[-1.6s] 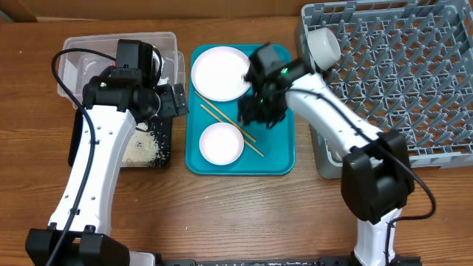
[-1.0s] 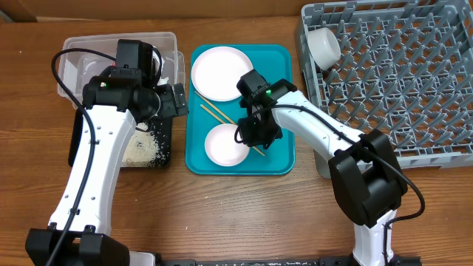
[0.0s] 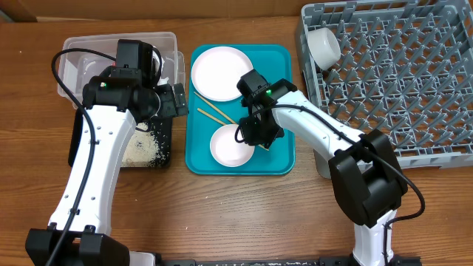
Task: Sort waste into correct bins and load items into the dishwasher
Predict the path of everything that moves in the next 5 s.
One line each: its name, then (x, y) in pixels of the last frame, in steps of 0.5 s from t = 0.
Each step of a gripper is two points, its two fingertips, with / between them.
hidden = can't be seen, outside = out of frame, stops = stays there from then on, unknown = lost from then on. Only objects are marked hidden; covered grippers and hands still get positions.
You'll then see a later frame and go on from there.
small pink bowl: (232, 146) (285, 113) (337, 80) (377, 56) (368, 61) (365, 63) (357, 72) (345, 86) (336, 97) stops
robot's right gripper: (252, 142)/(257, 141) (270, 121)/(270, 121) (393, 68)/(393, 68) (385, 79)/(385, 79) (375, 78)/(375, 78) (374, 83)/(374, 83) (367, 89)/(367, 89) (349, 94)/(359, 97) (305, 87)/(331, 93) (240, 75)/(254, 81) (236, 86)/(244, 89)

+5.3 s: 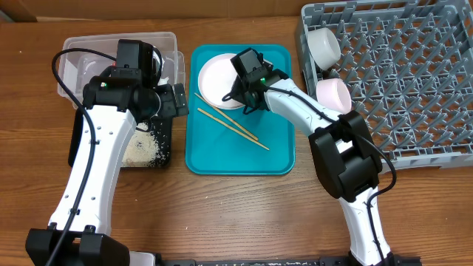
pink plate: (228, 81) (232, 86) (233, 86) (241, 76) (262, 50) (283, 23) (309, 12) (343, 25) (369, 37) (368, 42) (368, 44)
wooden chopstick: (226, 116) (227, 119) (227, 119) (227, 120) (227, 122) (228, 125) stops
robot's right gripper: (241, 93)/(249, 97) (247, 80)/(258, 85) (260, 92)/(269, 97) (259, 102)/(264, 104) (257, 103)/(257, 103) (272, 67)/(272, 67) (410, 9)/(410, 9) (411, 24)/(411, 24) (396, 36)/(406, 34) (369, 41)/(410, 37) (289, 44)/(317, 36)

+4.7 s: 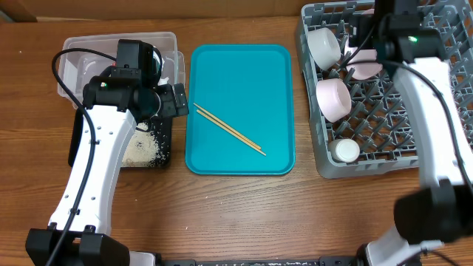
wooden chopstick: (228, 126) (228, 126) (228, 126) (228, 126) (228, 126) (229, 123) (241, 115) (299, 85) (367, 86) (366, 123) (360, 121)
robot's right gripper: (353, 26)/(397, 24) (257, 85)/(282, 76) (237, 129)/(258, 116) (240, 134)/(259, 121) (240, 136)/(259, 124) (240, 133)/(258, 120) (254, 129)/(254, 129) (296, 95)/(296, 95) (371, 112)/(371, 112) (373, 127)/(393, 130) (309, 90)/(326, 89)

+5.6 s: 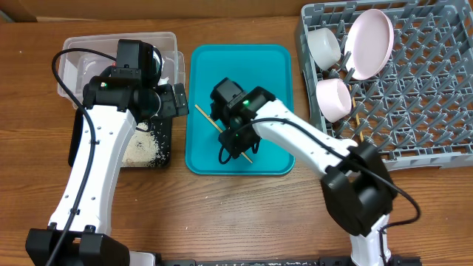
wooden chopstick: (223, 134) (225, 133) (229, 131) (253, 110) (353, 59) (361, 101) (360, 115) stops
robot's right gripper: (231, 151)/(245, 141) (235, 156)/(249, 146) (246, 148)/(246, 148) (267, 127)/(267, 127) (355, 97)/(355, 97) (369, 125)/(383, 127) (373, 116)/(388, 119) (378, 106)/(433, 111) (391, 149)/(448, 151) (367, 118)/(414, 120) (348, 136)/(388, 131)

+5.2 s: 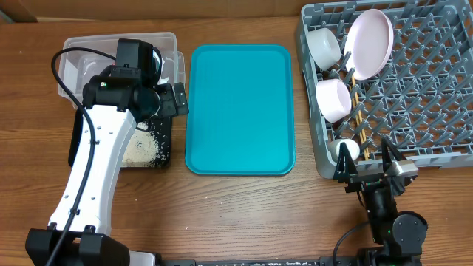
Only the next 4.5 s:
robot's left gripper: (145, 113)/(182, 103) (145, 113)/(182, 103) (145, 113)/(182, 103) (142, 102)/(180, 94) (133, 123)/(173, 123) (134, 151)/(173, 153) (136, 156)/(175, 158) stops
robot's right gripper: (342, 144)/(381, 138) (337, 151)/(374, 148) stops

